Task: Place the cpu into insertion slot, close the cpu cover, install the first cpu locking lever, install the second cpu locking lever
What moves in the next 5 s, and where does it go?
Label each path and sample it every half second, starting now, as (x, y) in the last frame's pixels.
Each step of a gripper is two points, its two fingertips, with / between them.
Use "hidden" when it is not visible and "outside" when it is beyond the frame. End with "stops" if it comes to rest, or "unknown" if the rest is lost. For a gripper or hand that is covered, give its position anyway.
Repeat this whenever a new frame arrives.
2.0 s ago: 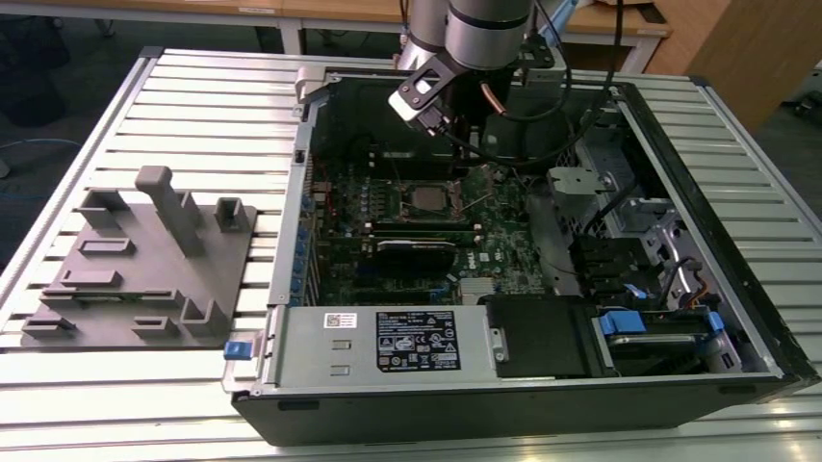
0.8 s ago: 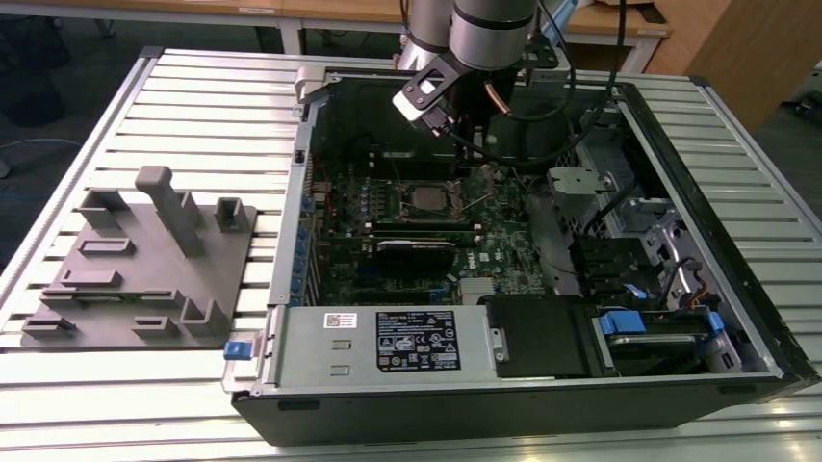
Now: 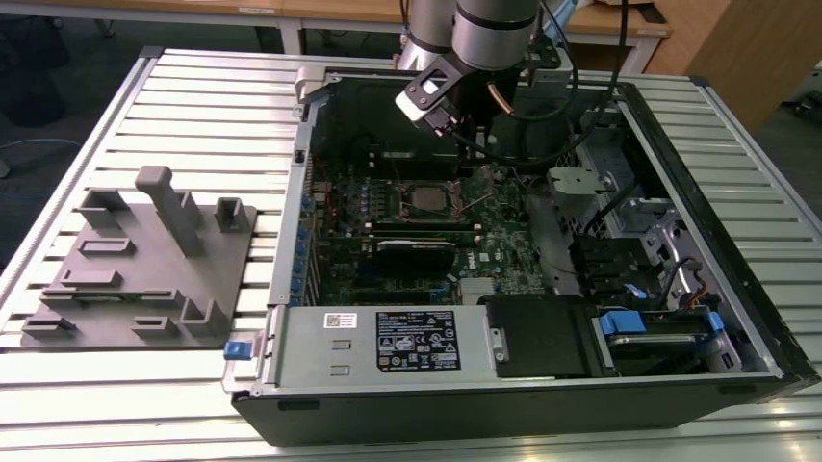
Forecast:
gripper: (463, 177)/(463, 177) (463, 177)/(463, 177) (466, 177)/(465, 177) (466, 177)/(466, 177) (466, 177)/(466, 177) (469, 177)/(469, 177) (474, 177)/(474, 177) (476, 177)/(476, 177) stops

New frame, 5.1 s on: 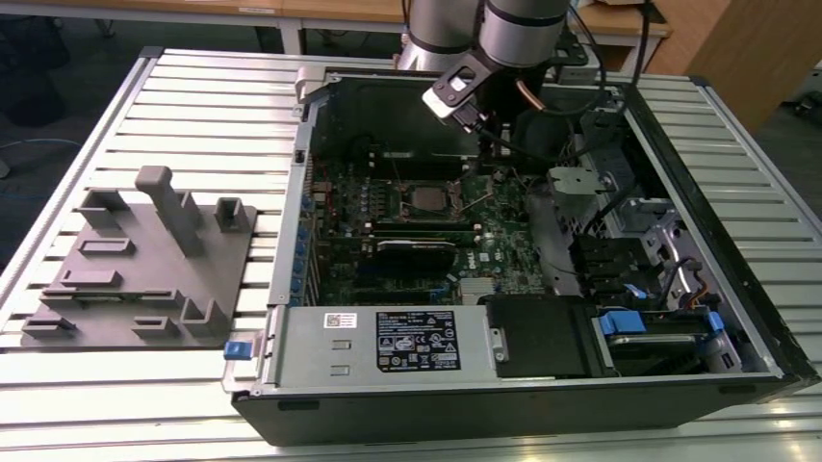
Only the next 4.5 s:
gripper: (483, 175)/(483, 174) (487, 175)/(487, 175) (492, 175)/(492, 175) (498, 175)/(498, 175) (502, 175)/(502, 175) (504, 176)/(504, 175) (504, 177)/(504, 177) stops

